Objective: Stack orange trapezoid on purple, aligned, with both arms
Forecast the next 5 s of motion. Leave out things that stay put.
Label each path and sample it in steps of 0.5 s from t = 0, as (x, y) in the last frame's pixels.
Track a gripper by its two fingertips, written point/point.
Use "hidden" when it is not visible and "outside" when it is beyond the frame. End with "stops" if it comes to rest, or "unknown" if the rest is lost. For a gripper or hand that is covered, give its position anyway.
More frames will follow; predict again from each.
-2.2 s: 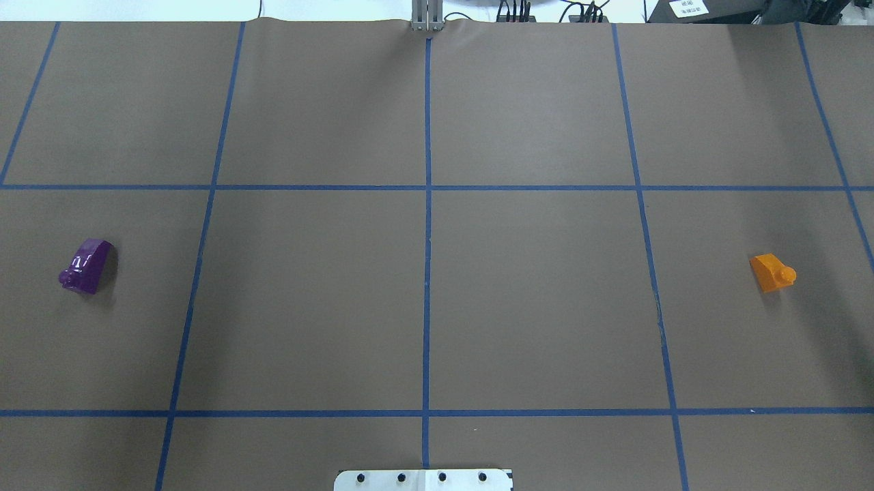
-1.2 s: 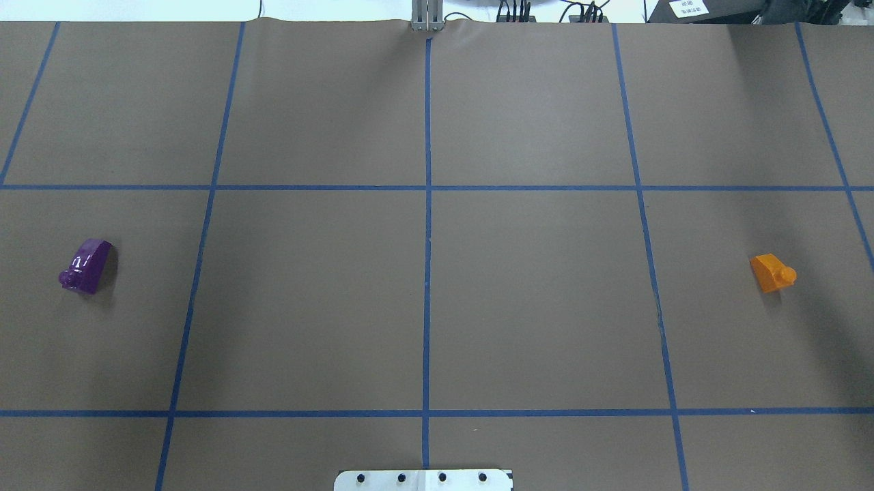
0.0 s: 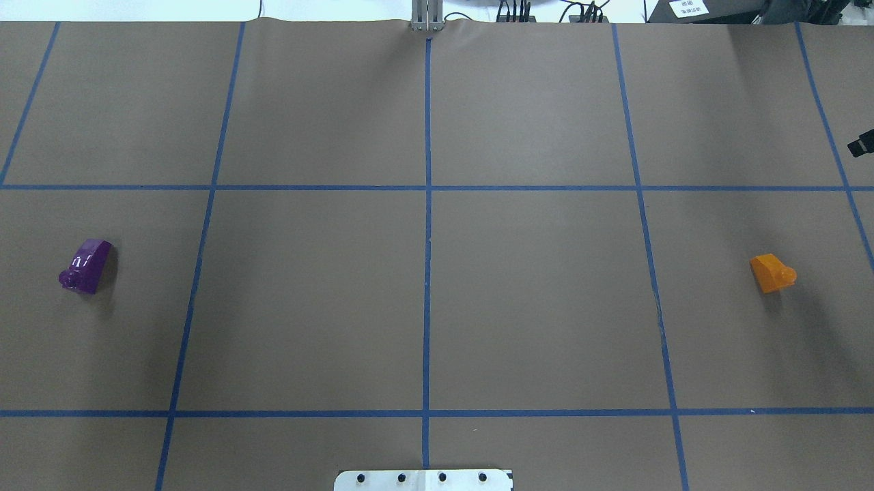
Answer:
purple trapezoid block: (86, 266) (86, 266) (86, 266) (87, 266) (89, 266) (92, 266) (122, 249) (253, 251) (367, 263) (418, 271) (428, 275)
robot's left gripper: outside outside/(40, 240) (37, 268)/(87, 273) (67, 270)/(96, 274) (73, 273)/(91, 276) (76, 273)/(94, 276) (110, 254)/(129, 257) (239, 253)/(260, 254) (363, 275)/(384, 275) (417, 274)/(437, 274) (420, 281)/(439, 281)

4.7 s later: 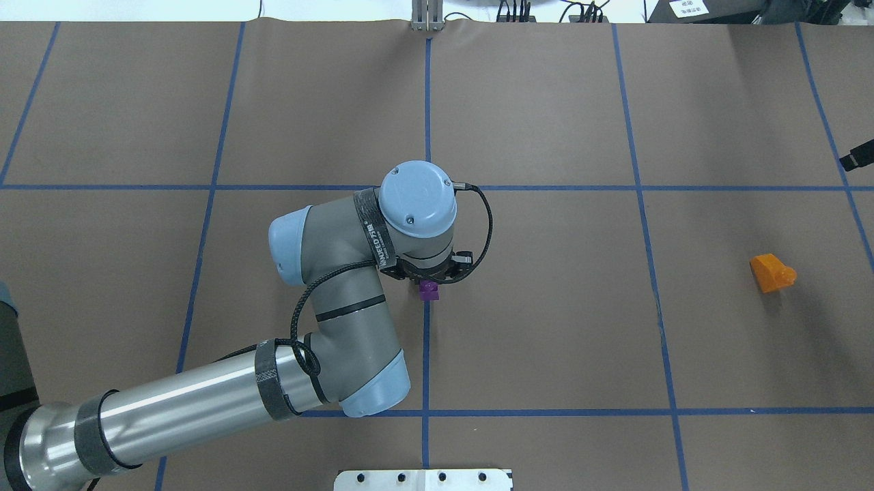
robot's left gripper: (420, 279)/(439, 279) (419, 281)/(439, 282) (418, 281)/(438, 281) (418, 282)/(438, 282) (406, 276)/(450, 277) (328, 237)/(384, 247) (156, 182)/(208, 204) (100, 161)/(151, 186) stops
robot's right gripper: (842, 166)/outside (842, 166)/outside (842, 166)/outside (842, 166)/outside (841, 167)/outside (814, 181)/(863, 165) (768, 224)/(814, 217) (768, 257)/(813, 250) (762, 273)/(801, 265) (760, 280)/(783, 274) (759, 279)/(775, 275)

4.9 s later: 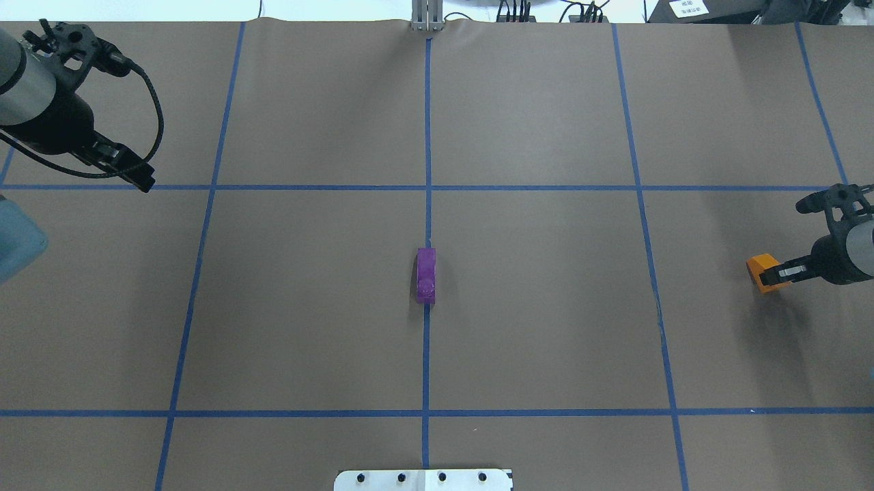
orange trapezoid block: (767, 273) (710, 238) (647, 206) (525, 219) (453, 250) (428, 271) (427, 274) stops
robot's left gripper: (98, 162)/(150, 187) (95, 163)/(147, 188) (50, 173)/(104, 196) outside/(27, 181) outside/(5, 183) stops
robot's right gripper: (760, 280)/(776, 276) (716, 251)/(732, 246) (633, 211)/(651, 210) (506, 222)/(527, 222) (430, 256)/(451, 258) (417, 276)/(437, 276) (416, 278)/(436, 278) stops

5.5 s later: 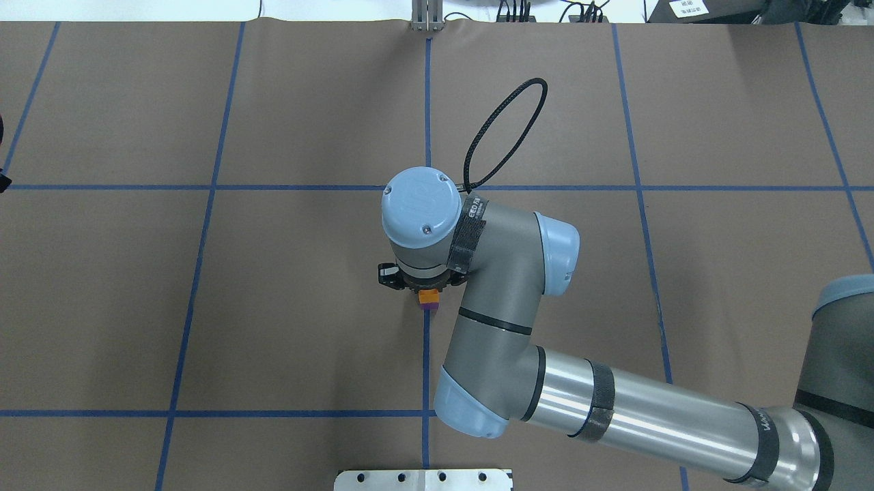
robot's left gripper: outside/(6, 187) outside/(6, 187) outside/(5, 187) outside/(6, 187) outside/(5, 187) outside outside outside outside outside outside
robot's right gripper: (416, 289)/(436, 287) (418, 292)/(437, 290) (416, 293)/(436, 291) (401, 291)/(445, 286) (396, 278)/(451, 273) (446, 224)/(507, 220) (592, 157)/(650, 145) (762, 154)/(816, 135) (857, 189)/outside outside outside

